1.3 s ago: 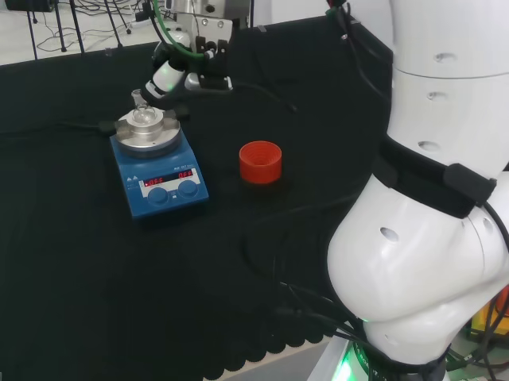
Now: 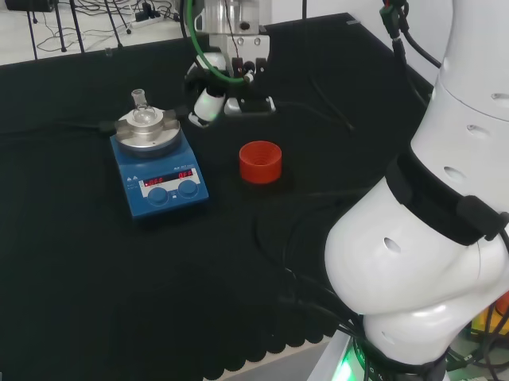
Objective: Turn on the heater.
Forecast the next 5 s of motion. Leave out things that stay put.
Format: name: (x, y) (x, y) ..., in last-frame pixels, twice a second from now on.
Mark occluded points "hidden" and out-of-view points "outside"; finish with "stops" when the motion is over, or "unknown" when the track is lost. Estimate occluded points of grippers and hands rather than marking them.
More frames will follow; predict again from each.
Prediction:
robot's hand: (200, 114) (216, 147) (212, 168) (212, 160) (203, 165) (187, 172) (184, 177) (187, 179) (188, 179) (188, 183) (188, 183)

